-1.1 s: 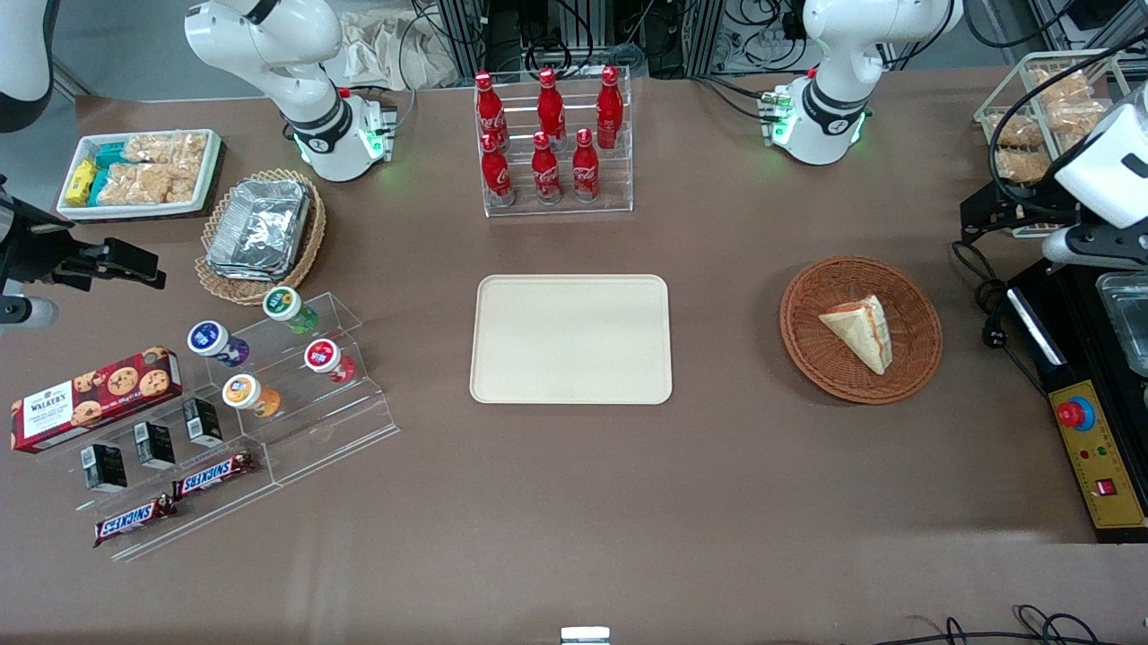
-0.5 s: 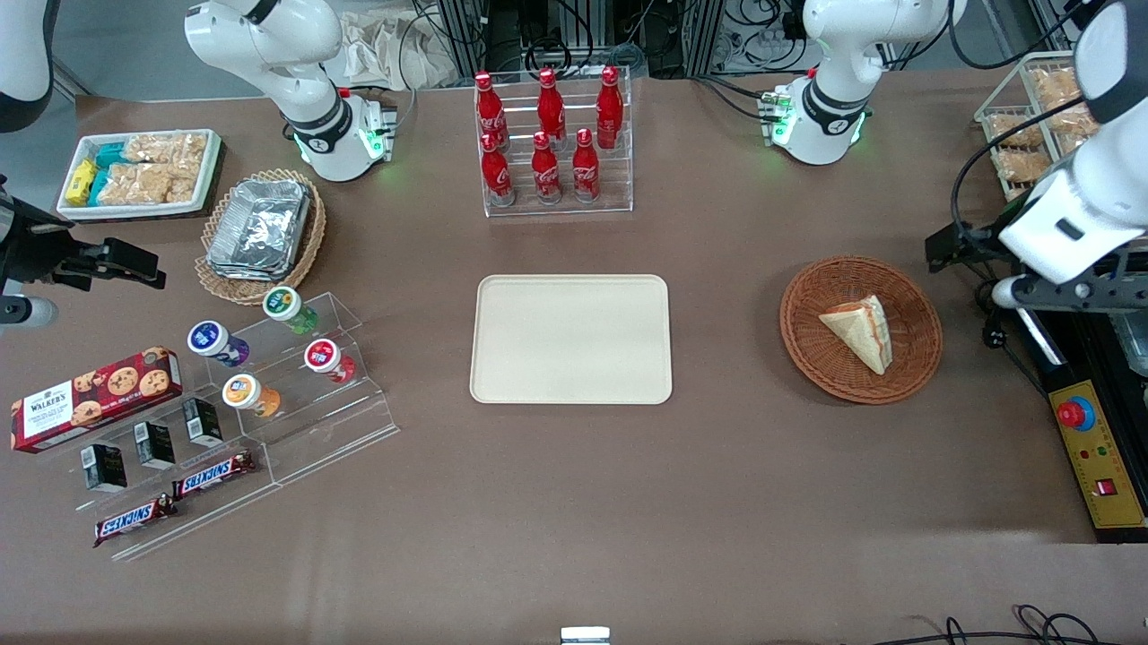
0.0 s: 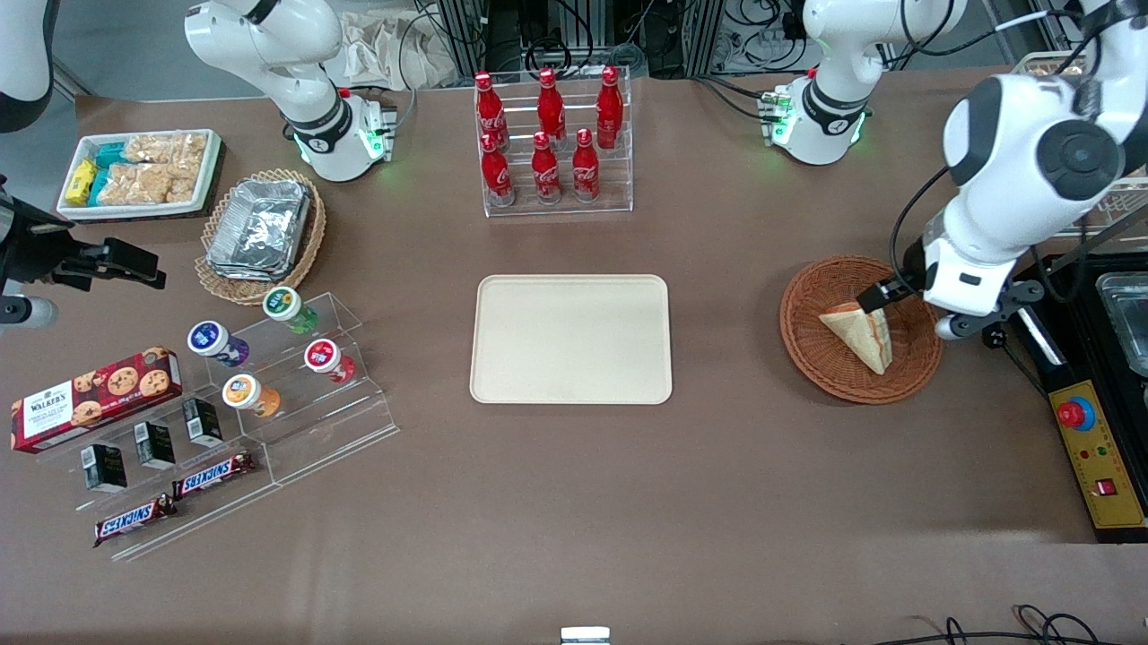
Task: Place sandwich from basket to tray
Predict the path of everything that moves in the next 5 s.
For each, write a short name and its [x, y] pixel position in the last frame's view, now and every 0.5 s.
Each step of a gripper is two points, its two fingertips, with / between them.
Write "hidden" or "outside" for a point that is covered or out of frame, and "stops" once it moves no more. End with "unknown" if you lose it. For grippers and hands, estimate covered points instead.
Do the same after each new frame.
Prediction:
wrapped triangular sandwich: [863, 330] [863, 330] [863, 330] [866, 328] [893, 315] [920, 302] [861, 300] [722, 307] [668, 334] [650, 354] [646, 358]
gripper: [869, 309]/[919, 284] [865, 326]/[899, 293] [858, 338]/[885, 305] [846, 336]/[870, 307] [851, 332]/[862, 319] [895, 298]/[906, 290] [876, 269]/[892, 264] [710, 265]/[723, 262] [656, 303]/[667, 302] [645, 329]/[655, 327] [631, 334]/[654, 331]

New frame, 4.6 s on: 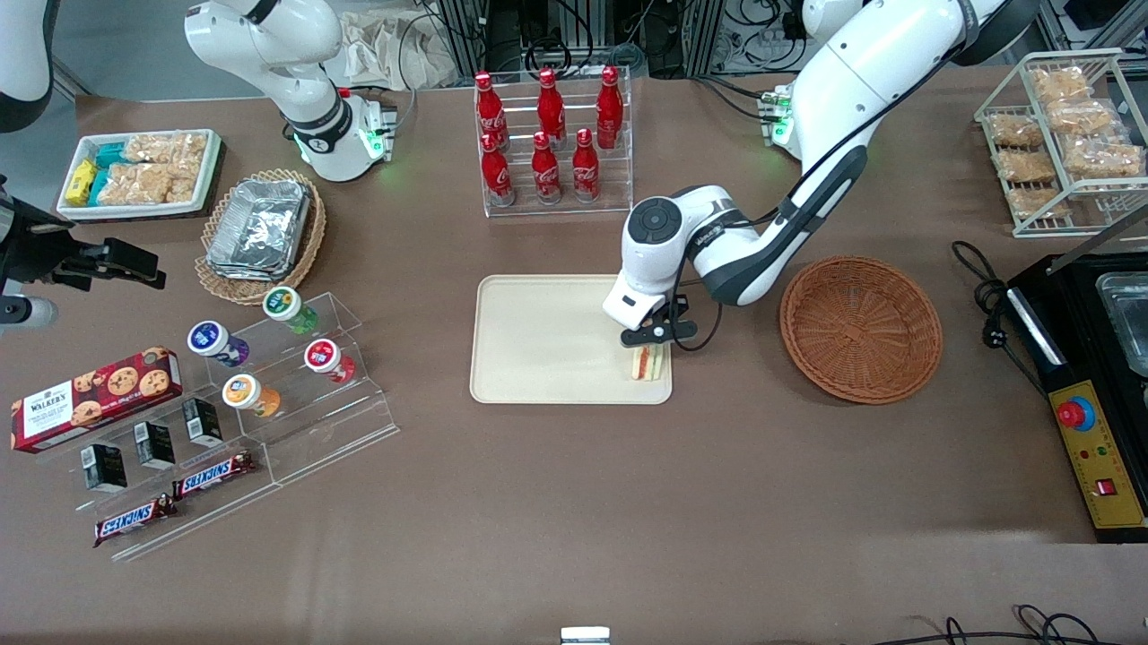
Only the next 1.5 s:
gripper: [644, 330]/[654, 328] [628, 336]/[656, 332] [622, 355]/[668, 339] [657, 328]/[711, 310]

